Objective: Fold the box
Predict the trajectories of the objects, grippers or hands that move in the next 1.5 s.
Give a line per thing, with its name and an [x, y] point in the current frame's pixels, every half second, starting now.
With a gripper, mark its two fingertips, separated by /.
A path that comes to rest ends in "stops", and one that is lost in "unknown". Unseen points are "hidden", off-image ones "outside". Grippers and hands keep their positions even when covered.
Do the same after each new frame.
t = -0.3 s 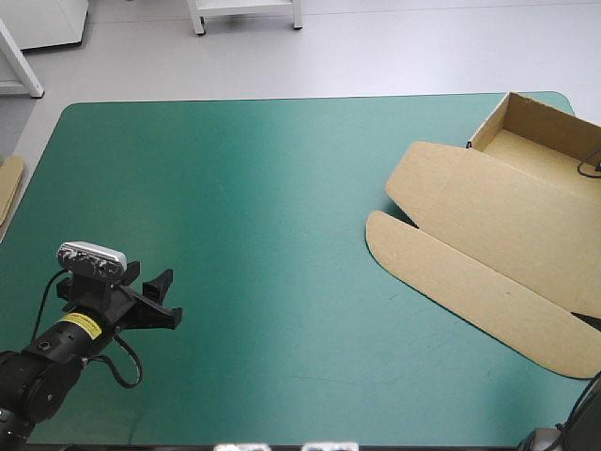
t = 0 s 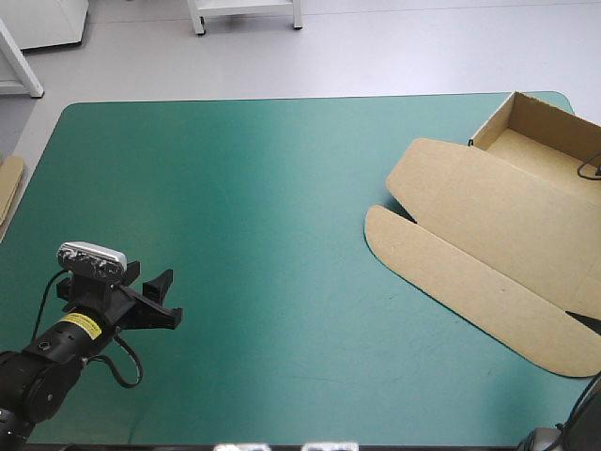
right gripper: outside outside [513, 129]/[539, 118] [437, 197]/[465, 182]

